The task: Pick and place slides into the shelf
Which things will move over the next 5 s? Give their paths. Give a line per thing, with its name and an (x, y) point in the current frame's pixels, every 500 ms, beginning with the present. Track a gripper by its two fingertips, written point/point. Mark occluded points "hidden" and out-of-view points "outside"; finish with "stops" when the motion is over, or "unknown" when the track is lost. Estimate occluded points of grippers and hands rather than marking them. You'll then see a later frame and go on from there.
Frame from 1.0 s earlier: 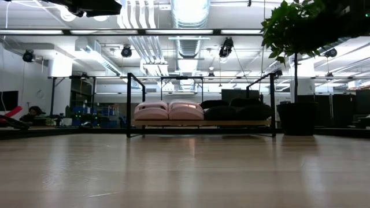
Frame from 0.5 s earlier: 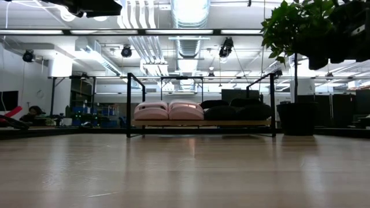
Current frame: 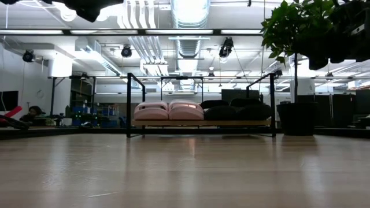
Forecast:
robot's left gripper: outside (129, 17)/(129, 17) (110, 40)/(110, 40) (93, 48)/(93, 48) (87, 51)/(87, 51) (85, 50)/(85, 50) (85, 51)/(85, 51) (85, 52)/(85, 52) (84, 51)/(84, 51) (79, 47)/(79, 47) (80, 47)/(80, 47)
robot's right gripper: (290, 48)/(290, 48) (290, 49)/(290, 49) (290, 49)/(290, 49) (289, 50)/(289, 50) (289, 54)/(289, 54) (291, 54)/(291, 54) (289, 56)/(289, 56) (298, 43)/(298, 43) (295, 51)/(295, 51) stops

